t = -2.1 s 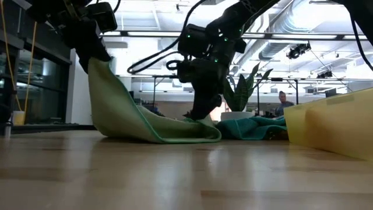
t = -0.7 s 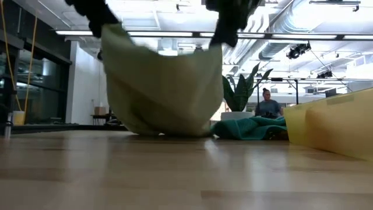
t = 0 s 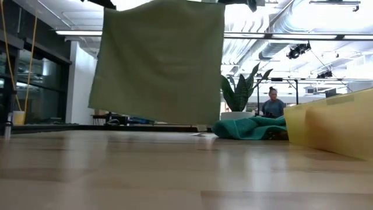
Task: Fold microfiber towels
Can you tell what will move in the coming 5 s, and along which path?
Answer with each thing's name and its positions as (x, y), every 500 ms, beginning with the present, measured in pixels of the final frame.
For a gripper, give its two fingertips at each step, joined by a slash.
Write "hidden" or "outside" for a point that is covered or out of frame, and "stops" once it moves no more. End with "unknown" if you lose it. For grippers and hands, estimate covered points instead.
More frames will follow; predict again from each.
light green microfiber towel: (160, 62) (146, 67) (141, 71) (124, 78) (121, 77) (127, 77) (130, 82) (132, 87) (127, 89) (120, 92) (113, 97)
robot's left gripper: (112, 4)/(112, 4) (99, 3)/(99, 3) (89, 11)/(89, 11) (54, 12)/(54, 12) (30, 8)/(30, 8) (51, 7)/(51, 7) (74, 11)/(74, 11) (83, 22)/(83, 22) (75, 6)/(75, 6) (17, 14)/(17, 14) outside
robot's right gripper: (217, 4)/(217, 4) (213, 7)/(213, 7) (212, 4)/(212, 4) (205, 20)/(205, 20) (218, 28)/(218, 28) (221, 21)/(221, 21) (218, 25)/(218, 25) (214, 24)/(214, 24) (214, 24)/(214, 24) (230, 25)/(230, 25) (245, 53)/(245, 53)

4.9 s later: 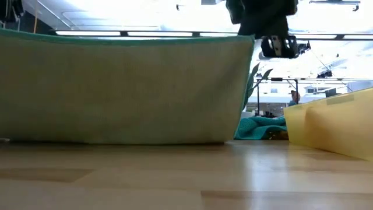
light green microfiber towel: (114, 93) (109, 112) (108, 120) (108, 122) (108, 123) (108, 124) (108, 127) (106, 129) (105, 131) (105, 134) (105, 135)
robot's left gripper: outside (24, 58)/(24, 58) (59, 71)/(59, 71) (68, 76)/(68, 76) (67, 75)/(67, 75) (63, 81)/(63, 81) (57, 91)/(57, 91) (56, 93)/(56, 93) (52, 95)/(52, 95) (45, 93)/(48, 96) (74, 63)/(80, 65)
robot's right gripper: (240, 45)/(240, 45) (221, 81)/(221, 81) (211, 86)/(211, 86) (213, 100)/(213, 100) (219, 103)/(219, 103) (214, 100)/(214, 100) (214, 100)/(214, 100) (213, 99)/(214, 99) (209, 96)/(218, 102) (209, 96)/(218, 102) (198, 83)/(206, 90)

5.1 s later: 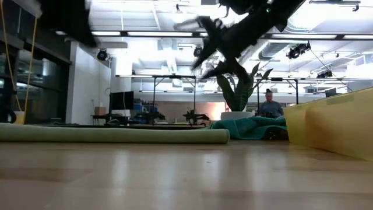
light green microfiber towel: (105, 135) (105, 135) (105, 135) (105, 135) (105, 135) (111, 135) (136, 137) (137, 137) (127, 134) (134, 127) (138, 121)
translucent yellow bin: (333, 124) (333, 124) (333, 124) (333, 124) (333, 124) (334, 124) (343, 124) stops
robot's left gripper: (93, 42)/(97, 40) outside outside outside outside outside outside outside outside outside (91, 63)/(89, 59)
robot's right gripper: (190, 71)/(197, 80) (188, 31)/(192, 43) (209, 82)/(219, 89) (208, 126)/(219, 130) (211, 138)/(223, 142) (227, 145)/(230, 146) (257, 148)/(264, 148) (248, 146)/(252, 146) (236, 115)/(236, 115) (233, 83)/(233, 83) (201, 65)/(201, 65)

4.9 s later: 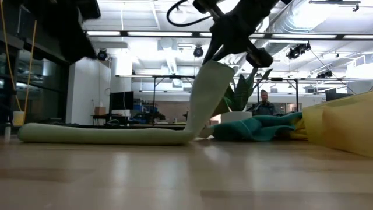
light green microfiber towel: (139, 121) (134, 119) (129, 117) (123, 114) (121, 116) (120, 117) (114, 121) (105, 123) (100, 123) (99, 124) (97, 127)
robot's left gripper: (94, 51)/(92, 46) (85, 101)/(83, 99) (62, 108)/(62, 108) (54, 129)/(54, 129) (78, 131)/(78, 131) (67, 58)/(67, 58) (63, 17)/(63, 17) outside outside outside outside
robot's right gripper: (204, 67)/(204, 67) (182, 62)/(182, 62) (178, 59)/(178, 59) (153, 46)/(153, 46) (144, 47)/(144, 47) (133, 59)/(133, 59) (110, 75)/(110, 75) (72, 89)/(72, 89) (64, 95)/(64, 95) (64, 91)/(66, 95) (94, 82)/(106, 95)

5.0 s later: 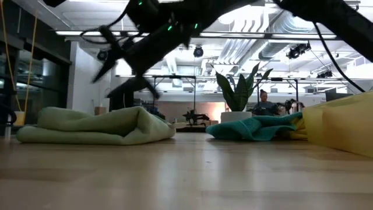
robot's left gripper: outside outside (101, 25)/(101, 25) (85, 73)/(87, 68) (53, 104)/(62, 102) (46, 120)/(44, 121) (42, 129)/(37, 132) (47, 130)/(47, 131) (72, 113)/(72, 113) (67, 113)/(67, 113) (60, 107)/(56, 104)
robot's right gripper: (94, 82)/(106, 95) (179, 90)/(188, 97) (182, 83)/(182, 83) (181, 71)/(185, 76) stops

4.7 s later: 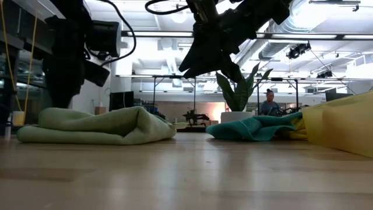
robot's left gripper: (58, 113)/(58, 113) (54, 116)/(38, 111) (57, 129)/(42, 127) (56, 131)/(50, 130) (54, 124)/(54, 124) (75, 120)/(75, 120) (74, 122)/(74, 122) (75, 123)/(72, 124) (83, 112)/(73, 114) (108, 86)/(103, 82) (122, 87)/(117, 87)
robot's right gripper: (180, 71)/(184, 77) (180, 71)/(184, 77) (180, 71)/(184, 76) (180, 72)/(184, 77) (180, 71)/(184, 77) (180, 71)/(184, 76) (179, 70)/(183, 75) (178, 69)/(182, 75) (178, 69)/(182, 75) (179, 57)/(182, 63) (190, 45)/(193, 50)

